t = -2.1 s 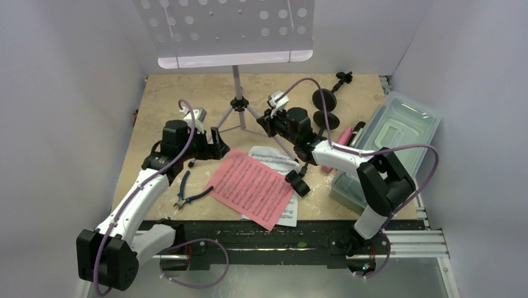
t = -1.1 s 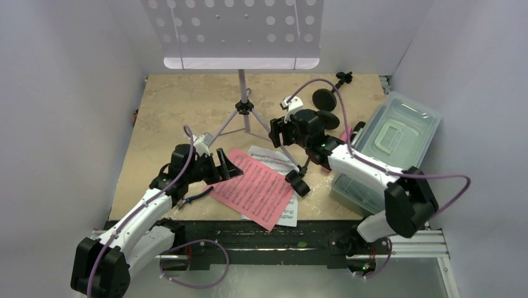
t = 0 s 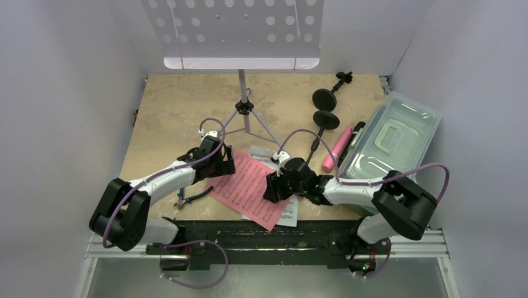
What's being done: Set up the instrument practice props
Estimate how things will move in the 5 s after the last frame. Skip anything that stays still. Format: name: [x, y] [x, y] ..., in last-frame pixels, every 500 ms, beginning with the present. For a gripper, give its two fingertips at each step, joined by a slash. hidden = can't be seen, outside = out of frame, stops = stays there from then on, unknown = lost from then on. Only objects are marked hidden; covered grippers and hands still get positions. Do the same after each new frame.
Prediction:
pink sheet music: [251, 189] [255, 189] [261, 190] [254, 188] [246, 181] [237, 158] [251, 159] [260, 171] [260, 176] [265, 153] [272, 123]
robot's left gripper: [211, 171]/[232, 169] [227, 170]/[245, 169] [234, 170]/[248, 168] [223, 176]/[232, 173] [220, 170]/[220, 170] [231, 149]/[231, 149] [241, 158]/[241, 158] [241, 163]/[241, 163] [239, 165]/[239, 165] [237, 165]/[237, 165] [219, 118]/[232, 134]
robot's right gripper: [264, 196]/[272, 191] [263, 195]/[271, 191] [261, 197]/[270, 191] [253, 197]/[264, 189] [251, 194]/[263, 184] [255, 168]/[268, 153] [272, 161]/[286, 146] [280, 159]/[290, 143] [283, 187]/[280, 172] [285, 188]/[281, 178] [286, 159]/[286, 159]

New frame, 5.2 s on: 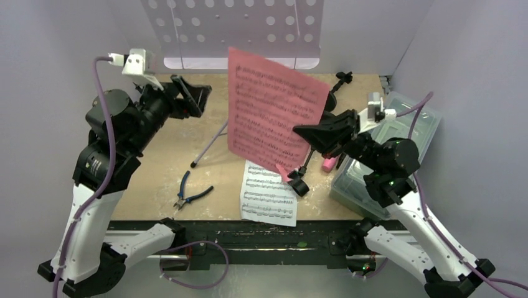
pink sheet music: [275, 111] [253, 58] [236, 36] [224, 31] [223, 28] [222, 26] [223, 26] [214, 27] [206, 28] [195, 30] [190, 32]
robot's left gripper: [186, 85]/[210, 87] [174, 52]/[203, 46] [160, 35]/[183, 27] [168, 34]/[179, 30] [175, 32]/[179, 31] [176, 32]/[178, 31] [174, 36]/[174, 36] stops
robot's right gripper: [294, 127]/[294, 127] [274, 55]/[274, 55] [260, 9]/[260, 9] [246, 13]/[246, 13] [246, 5]/[246, 5] [245, 5]/[245, 5] outside outside outside [218, 8]/[218, 8] [212, 9]/[212, 9]

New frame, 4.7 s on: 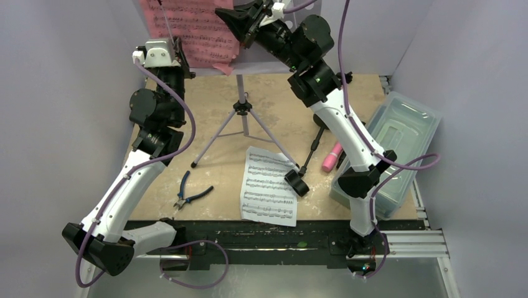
robot's left gripper: [177, 37]/[177, 37] [177, 38]/[177, 38] [177, 39]/[180, 39] [161, 52]/[180, 49] [162, 89]/[187, 86] [213, 146]/[232, 144] [232, 180]/[249, 177] [237, 159]/[255, 158] [249, 157]/[262, 159] [255, 161]/[256, 161] [250, 149]/[250, 149]
robot's right gripper: [216, 8]/[216, 8] [209, 11]/[209, 11] [203, 16]/[211, 3] [221, 11]/outside [265, 82]/[286, 65] [272, 157]/[288, 147] [269, 173]/[283, 167] [271, 175]/[285, 170] stops

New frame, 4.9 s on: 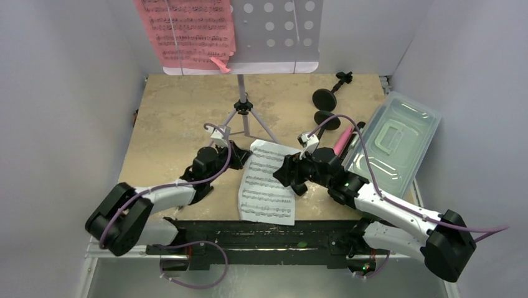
white sheet music: [269, 182] [257, 167] [250, 154] [250, 142] [261, 142] [268, 146] [278, 146] [282, 150] [262, 114] [240, 76] [238, 50]
robot's left gripper: [251, 151]/[251, 151] [246, 142]/[246, 142] [244, 132]/[244, 132] [235, 119]/[235, 119] [238, 119]/[238, 119] [241, 116]/[241, 116] [257, 120]/[261, 129] [257, 134]/[259, 149] [252, 130]/[252, 130] [213, 92]/[213, 92] [220, 50]/[220, 50]
robot's right gripper: [274, 174]/[287, 168] [274, 172]/[287, 166] [275, 161]/[286, 155] [277, 157]/[286, 145] [286, 147]/[289, 133] [291, 152]/[289, 149] [301, 153]/[301, 153] [301, 154]/[301, 154] [303, 144]/[305, 135] [298, 59]/[309, 52] [297, 14]/[307, 13]

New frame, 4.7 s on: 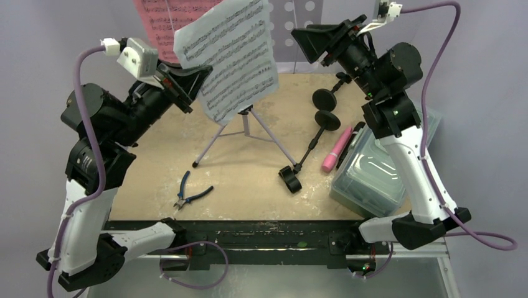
white sheet music: [230, 58] [245, 42] [244, 36] [245, 33] [247, 31] [251, 31] [253, 30] [265, 29] [273, 33] stops
robot's left gripper: [212, 66]/[212, 66] [215, 36]/[215, 36] [210, 17]/[210, 17] [209, 2]/[209, 2] outside outside outside outside outside outside outside
robot's right gripper: [296, 29]/[308, 26] [296, 13]/[303, 13] [295, 12]/[298, 12] [290, 11]/[293, 11] [290, 10]/[290, 10] [293, 15]/[293, 15] [291, 17]/[291, 17] [290, 17]/[290, 17] [290, 17]/[290, 17] [286, 22]/[292, 17] [303, 39]/[317, 27]

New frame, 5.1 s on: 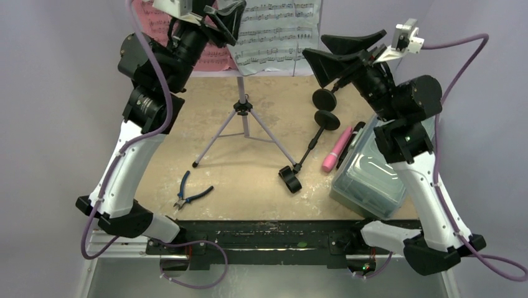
pink sheet music: [188, 34] [188, 34] [188, 34] [188, 34] [182, 33] [160, 29] [161, 28] [163, 29] [163, 29] [162, 28] [158, 27]
white sheet music: [271, 35] [271, 35] [271, 35] [271, 35] [263, 34] [234, 34] [233, 34] [234, 35] [234, 35] [232, 34] [226, 34]
lilac tripod music stand: [239, 77] [239, 77] [239, 77] [239, 77] [234, 77] [215, 72] [215, 72] [216, 72] [216, 72] [215, 72] [211, 70]
black microphone stand with clip: [309, 150] [309, 150] [309, 150] [309, 150] [306, 150] [292, 151] [289, 151] [289, 151] [289, 151] [288, 151] [284, 151]
robot's left gripper: outside/[242, 0] [170, 57]/[200, 71] [194, 125]/[220, 134] [197, 136]/[221, 147] [191, 140]/[217, 149] [189, 138]/[215, 147] [201, 145]/[225, 151] [217, 156]/[239, 156] [198, 151]/[212, 142] [195, 150]/[199, 143] [182, 142]/[185, 135]
robot's right gripper: [307, 49]/[322, 37] [308, 113]/[324, 104] [271, 147]/[286, 141] [268, 141]/[278, 135] [259, 139]/[263, 136] [238, 134]/[242, 132] [237, 134]/[240, 132] [238, 143]/[254, 137] [245, 151]/[255, 145] [248, 157]/[253, 154] [246, 155]/[247, 154]

